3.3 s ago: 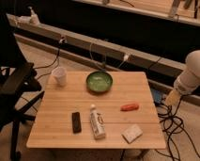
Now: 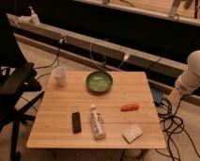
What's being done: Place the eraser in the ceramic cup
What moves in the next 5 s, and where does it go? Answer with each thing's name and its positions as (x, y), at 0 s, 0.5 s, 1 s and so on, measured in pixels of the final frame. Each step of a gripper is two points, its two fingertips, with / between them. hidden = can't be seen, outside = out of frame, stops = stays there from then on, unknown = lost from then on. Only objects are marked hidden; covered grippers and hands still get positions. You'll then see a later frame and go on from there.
robot's right gripper: (172, 105)/(180, 95) (167, 106)/(174, 97) (169, 107)/(175, 98) (165, 112)/(176, 96) (147, 114)/(159, 100) (136, 112)/(143, 103) (140, 110)/(147, 101) (139, 110)/(147, 101) (138, 113)/(151, 98) (117, 110)/(132, 99) (101, 108)/(112, 101)

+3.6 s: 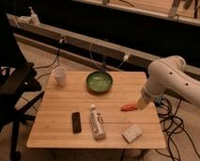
robot's right gripper: (140, 110)/(148, 101) (136, 112)/(149, 98) (112, 110)/(128, 99) (101, 107)/(111, 101) (106, 105)/(116, 99) (100, 105)/(110, 99) (101, 104)/(111, 98) (90, 104)/(107, 94) (81, 110)/(98, 99) (81, 112)/(92, 105) (81, 112)/(91, 106)

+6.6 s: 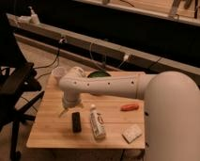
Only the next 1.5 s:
robot's right gripper: (62, 116)/(81, 107) (64, 117)/(75, 111) (63, 119)/(74, 112) (62, 119)/(81, 109)

